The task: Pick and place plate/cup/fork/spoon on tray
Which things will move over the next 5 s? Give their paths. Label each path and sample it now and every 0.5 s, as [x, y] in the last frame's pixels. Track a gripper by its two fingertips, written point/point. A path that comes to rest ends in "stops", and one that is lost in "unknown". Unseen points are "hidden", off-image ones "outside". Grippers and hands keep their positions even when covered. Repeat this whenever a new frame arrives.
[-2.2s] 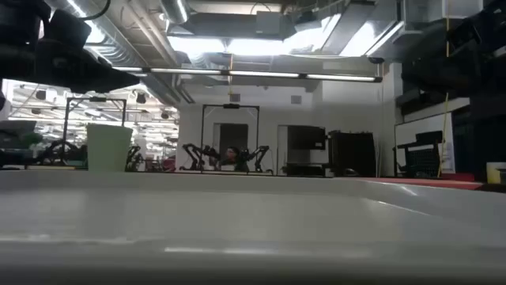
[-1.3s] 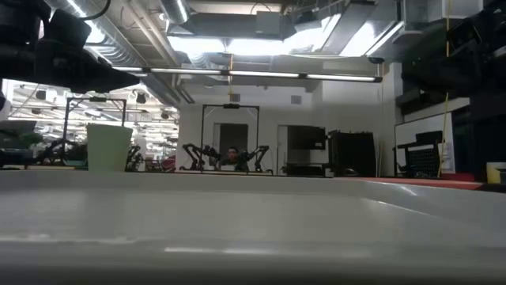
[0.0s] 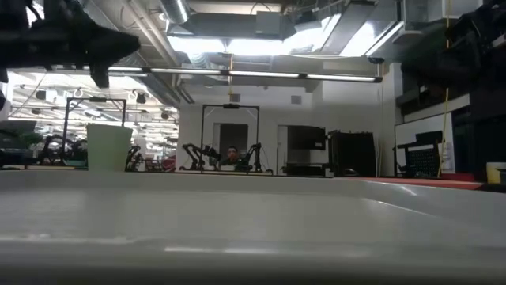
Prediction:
light green ribbed cup: [108, 150] [108, 150] [108, 150] [108, 150] [108, 150] [108, 150] [108, 150] [107, 150] [105, 150] [103, 150] [133, 135]
robot's left gripper: [140, 42]/[138, 38] [155, 58]/[157, 55] [173, 52]/[176, 52] [173, 58]/[175, 58] [176, 60]/[179, 60] [164, 78]/[169, 76] [153, 115]/[158, 114] [132, 115]/[138, 115] [121, 126]/[127, 128] [112, 139]/[119, 141] [103, 147]/[107, 149]
robot's right gripper: [408, 64]/[401, 70] [408, 46]/[402, 52] [408, 57]/[401, 63] stops

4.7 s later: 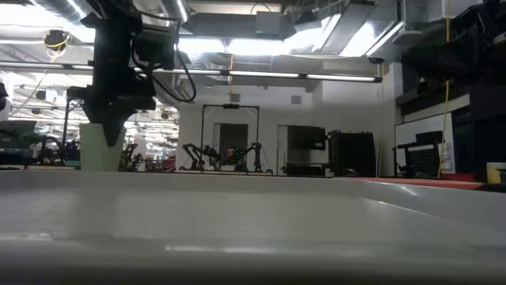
light green ribbed cup: [102, 150] [154, 124] [206, 98] [256, 114] [305, 141] [316, 142] [317, 142] [319, 150] stops
robot's left gripper: [107, 143]/[113, 145] [110, 145]/[111, 146] [212, 86]/[212, 86] [291, 89]/[291, 89] [309, 124]/[309, 124] [321, 121]/[321, 119] [322, 121]/[322, 119] [334, 87]/[335, 84] [248, 58]/[246, 57] [175, 14]/[173, 11] [144, 30]/[144, 28]
robot's right gripper: [408, 56]/[401, 61] [408, 56]/[401, 61] [408, 56]/[401, 61] [408, 56]/[401, 61] [408, 57]/[401, 62] [408, 63]/[401, 68] [408, 63]/[401, 68] [408, 64]/[401, 68] [408, 64]/[401, 68] [409, 71]/[402, 76] [408, 68]/[402, 73]

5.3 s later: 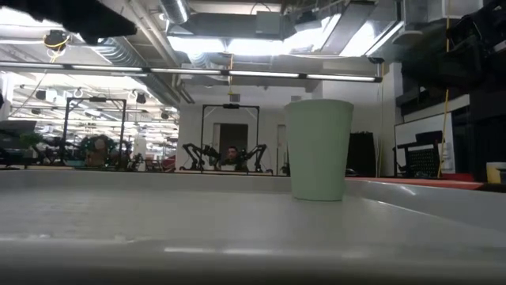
robot's left gripper: [138, 30]/[136, 27] [131, 45]/[128, 42] [132, 68]/[129, 66] stops
robot's right gripper: [408, 68]/[402, 73] [408, 69]/[402, 73] [408, 70]/[401, 75] [405, 95]/[399, 97] [417, 89]/[411, 94] [389, 128]/[386, 131] [367, 124]/[368, 126] [394, 174]/[395, 173] [393, 170]/[391, 167] [396, 184]/[393, 179] [403, 189]/[401, 184]

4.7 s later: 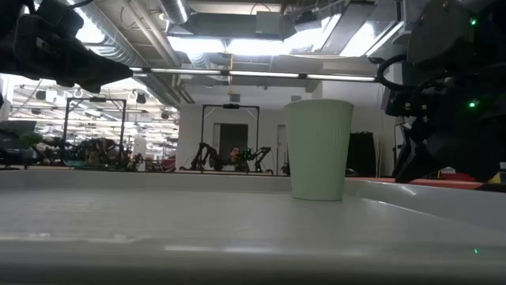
coral red plate: [409, 184] [407, 184] [403, 180] [363, 134] [298, 95] [233, 79] [167, 63] [144, 84] [144, 152] [150, 205] [150, 205]
robot's right gripper: [394, 184]/[392, 179] [407, 194]/[405, 189] [405, 191]/[405, 191] [363, 128]/[363, 128] [289, 38]/[289, 38] outside outside [309, 83]/[293, 78] [329, 101]/[308, 97] [345, 109]/[302, 101] [399, 17]/[370, 26]

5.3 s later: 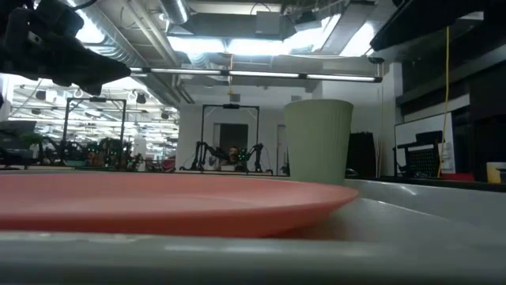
metal fork: hidden hidden hidden hidden hidden hidden hidden hidden hidden [444, 118] [441, 172]
robot's right gripper: [386, 38]/[375, 45] [415, 103]/[411, 101] [420, 132]/[416, 129] [420, 150]/[421, 151] [465, 187]/[465, 187] [492, 196]/[492, 197] [503, 219]/[503, 216] [502, 218]/[502, 217] [498, 207]/[498, 207] [447, 113]/[447, 113] [440, 177]/[441, 177]

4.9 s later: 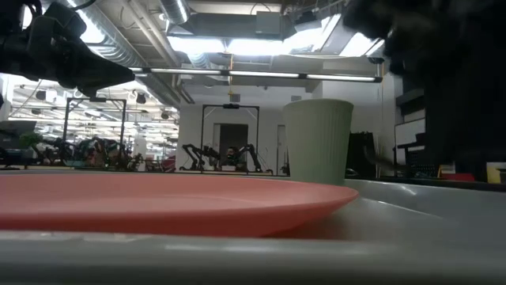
metal fork: [443, 165] [434, 196] [431, 194] [431, 196] [431, 200] [432, 203] [431, 203] [429, 208] [424, 216] stops
robot's right gripper: [439, 159]/[439, 159] [418, 198]/[424, 201] [409, 195]/[417, 198] [398, 187]/[406, 192] [392, 184]/[399, 188] [409, 203]/[417, 207] [407, 202]/[415, 206] [402, 202]/[409, 206] [383, 191]/[405, 203] [418, 187]/[444, 201] [450, 201]/[481, 217]

